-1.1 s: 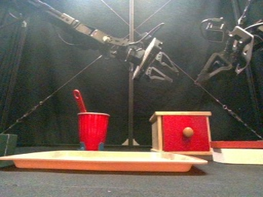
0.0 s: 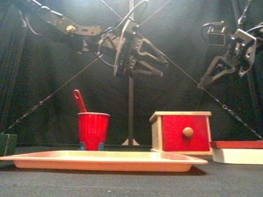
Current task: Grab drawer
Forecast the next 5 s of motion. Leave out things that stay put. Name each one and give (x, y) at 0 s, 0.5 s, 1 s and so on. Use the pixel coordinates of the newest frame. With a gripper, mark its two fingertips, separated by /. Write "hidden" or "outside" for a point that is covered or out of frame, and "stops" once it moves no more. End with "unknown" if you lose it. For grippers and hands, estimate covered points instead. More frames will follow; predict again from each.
left gripper: (168, 65)/(162, 75) (144, 58)/(142, 69) (133, 53)/(132, 65) (133, 57)/(132, 68) (139, 68)/(136, 77) (149, 87)/(147, 90) (154, 97)/(152, 100) (158, 104)/(156, 107) (160, 112)/(157, 115) stops
right gripper: (199, 85)/(201, 87) (198, 84)/(200, 86) (199, 85)/(201, 87) (200, 87)/(202, 89) (198, 84)/(200, 85) (197, 85)/(199, 86) (193, 96)/(200, 99) (186, 109)/(200, 113) (181, 113)/(198, 121) (186, 121)/(203, 130) (183, 129)/(200, 136)

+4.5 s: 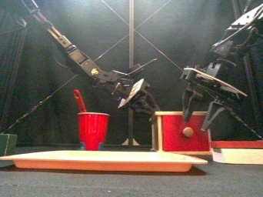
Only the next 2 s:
right gripper: (186, 122)/(203, 130) (183, 129)/(200, 136) (181, 134)/(198, 140) (181, 136)/(197, 141) (181, 138)/(196, 141)

